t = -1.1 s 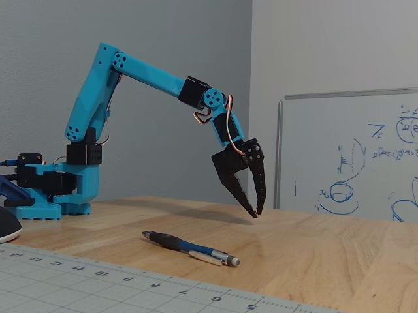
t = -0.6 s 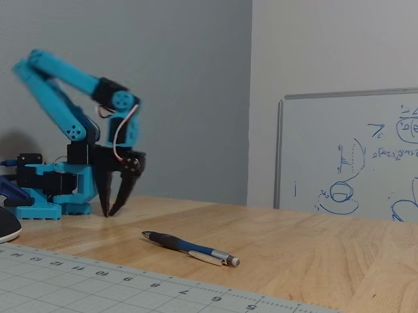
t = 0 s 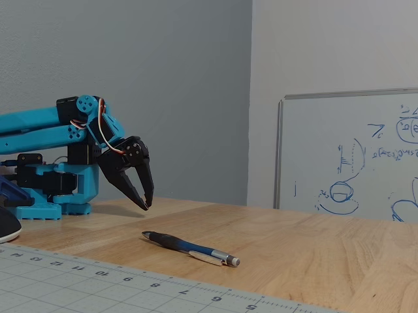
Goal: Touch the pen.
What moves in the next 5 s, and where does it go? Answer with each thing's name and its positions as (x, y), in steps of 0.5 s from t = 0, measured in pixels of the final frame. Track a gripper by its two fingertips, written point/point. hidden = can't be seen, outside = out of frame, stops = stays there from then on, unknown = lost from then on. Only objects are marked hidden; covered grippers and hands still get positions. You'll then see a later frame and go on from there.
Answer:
blue and black pen: (191, 248) (191, 248) (191, 248) (191, 248) (191, 248) (191, 248) (177, 251) (168, 252) stops
gripper: (149, 209)/(149, 209) (149, 208)/(150, 208) (161, 189)/(161, 189) (188, 195)/(188, 195) (187, 237)/(188, 237) (199, 237)/(199, 237) (189, 249)/(190, 249) (192, 247)/(192, 247) (178, 220)/(178, 220) (173, 235)/(173, 235) (169, 235)/(169, 235)

